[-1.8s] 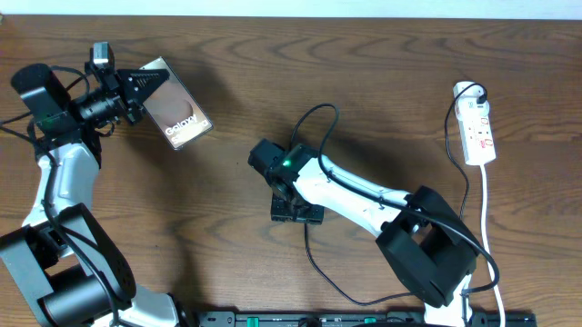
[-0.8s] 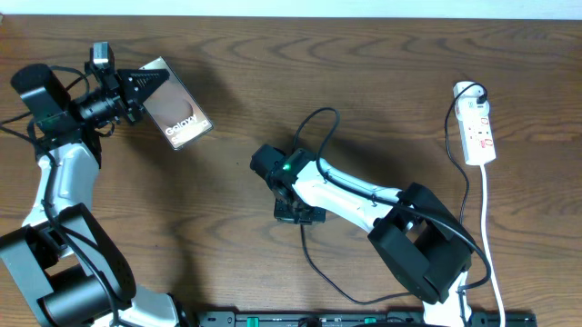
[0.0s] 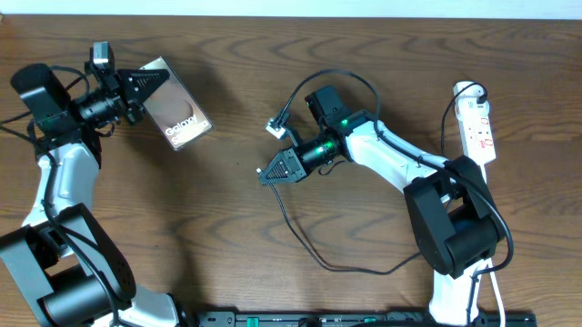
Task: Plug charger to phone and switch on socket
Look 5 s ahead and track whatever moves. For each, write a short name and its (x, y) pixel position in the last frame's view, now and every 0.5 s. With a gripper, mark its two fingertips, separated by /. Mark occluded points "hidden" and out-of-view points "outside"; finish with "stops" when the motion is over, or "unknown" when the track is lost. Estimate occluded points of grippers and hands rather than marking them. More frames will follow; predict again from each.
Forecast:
Galaxy smartphone: (176, 104) (185, 104) (199, 98) (203, 94) (211, 94) (209, 93) (201, 87) (192, 82) stops
black charging cable: (385, 204) (374, 193) (367, 185) (367, 185) (366, 183) (364, 182) (359, 178) (353, 174) stops
robot's left gripper: (168, 76)/(167, 74) (180, 75)/(179, 74) (193, 71)/(193, 70) (193, 66)/(193, 65) (204, 66)/(204, 65) (203, 64)/(203, 63) (181, 61)/(181, 60) (180, 59)/(180, 58) (178, 51)/(177, 50) stops
robot's right gripper: (261, 178)/(261, 178) (241, 164)/(241, 164) (234, 151)/(234, 151) (234, 149)/(234, 149) (232, 146)/(232, 146) (232, 145)/(232, 145) (231, 142)/(231, 142) (221, 136)/(221, 136) (219, 132)/(219, 132) (219, 131)/(219, 131) (218, 140)/(218, 140)

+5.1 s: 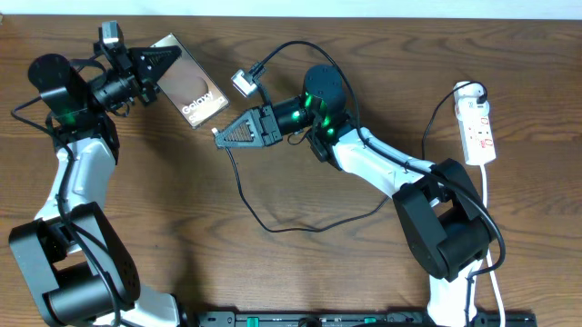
Galaxy smartphone: (188, 81) (190, 84) (199, 85) (195, 85) (195, 85) (196, 85) (196, 85) (196, 85) (198, 85) (197, 87) (191, 93)
robot's left gripper: (179, 52)/(179, 51) (182, 56)/(182, 55) (192, 56)/(192, 55) (188, 56)/(188, 55) (189, 57)/(188, 56) (188, 57)/(188, 56) (191, 56)/(190, 55) (190, 56)/(190, 55) (191, 56)/(191, 55) (195, 56)/(195, 55) (207, 64)/(207, 63)
robot's right gripper: (218, 141)/(218, 141) (218, 141)/(218, 141) (218, 141)/(218, 141) (220, 138)/(220, 138) (222, 137)/(222, 137) (224, 135)/(224, 135) (223, 137)/(223, 137) (222, 136)/(222, 136) (221, 135)/(221, 135) (222, 134)/(222, 134) (221, 119)/(224, 124)

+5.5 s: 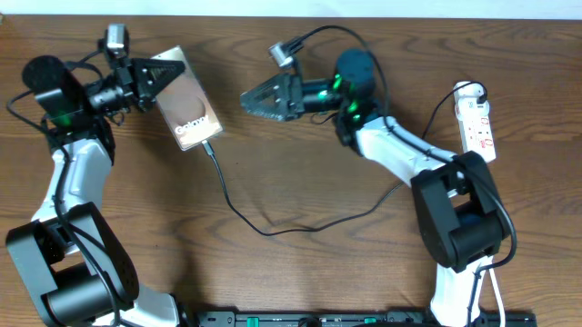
Galaxy smartphone: (185, 98) (175, 97) (177, 102) (187, 134) (197, 166) (206, 192) (207, 193) (210, 194) (213, 195) (216, 196) (219, 197)
black charging cable: (347, 176) (346, 174) (346, 177) (357, 191) (368, 205) (376, 217) (377, 218) (380, 218) (382, 219) (385, 221) (388, 222)
robot's left gripper: (183, 67)/(182, 67) (171, 67)/(171, 67) (173, 72)/(173, 71) (194, 121)/(193, 120) (196, 155)/(197, 154) (193, 176)/(194, 175) (192, 181)/(195, 173) (193, 184)/(197, 173) (196, 190)/(200, 177) (200, 199)/(204, 184) (203, 207)/(207, 191)
robot's right gripper: (245, 99)/(247, 106) (299, 85)/(308, 112) (333, 120)/(367, 137) (355, 111)/(396, 125) (342, 118)/(384, 129) (326, 119)/(369, 128) stops

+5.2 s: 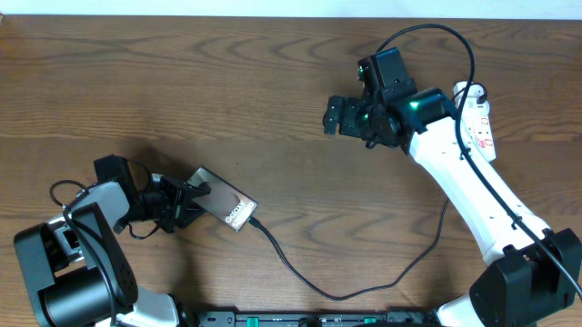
robot's left gripper: (203, 208)/(207, 192) (204, 213)/(209, 194) (206, 218)/(212, 186) (187, 212)/(202, 182) (149, 146)/(190, 129) (160, 133)/(206, 126) stops
robot's right gripper: (326, 119)/(368, 128) (325, 119)/(368, 128) (325, 119)/(368, 128) (325, 118)/(367, 127) (324, 117)/(367, 125) (325, 121)/(368, 130) (423, 74)/(467, 90) (531, 95)/(570, 119) (479, 107)/(505, 121) (470, 103)/(499, 115) (457, 110)/(484, 122)

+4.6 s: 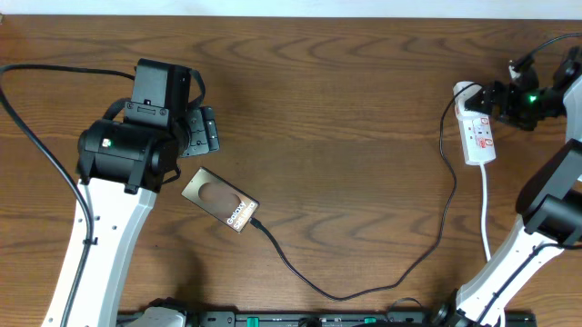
robot's right gripper: (466, 105)/(495, 117) (457, 109)/(484, 122) (460, 113)/(491, 125) (459, 112)/(489, 124) (465, 98)/(495, 111) (457, 102)/(487, 115) (452, 108)/(482, 121) (478, 116)/(515, 134) (502, 92)/(545, 112) (507, 63)/(552, 88) (507, 62)/(552, 87)

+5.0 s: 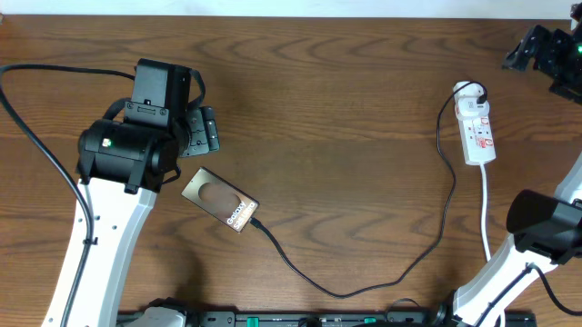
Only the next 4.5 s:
robot's left gripper: (158, 132)/(205, 126) (158, 132)/(205, 126) (150, 131)/(199, 122) (142, 152)/(184, 146) (145, 180)/(184, 175) (150, 187)/(190, 184) stops
robot's right gripper: (507, 62)/(552, 87) (507, 62)/(551, 87) (507, 62)/(551, 87) (507, 62)/(551, 87) (507, 62)/(551, 87) (507, 62)/(551, 87) (507, 62)/(551, 87) (507, 62)/(551, 87) (509, 57)/(553, 81) (440, 60)/(480, 72)

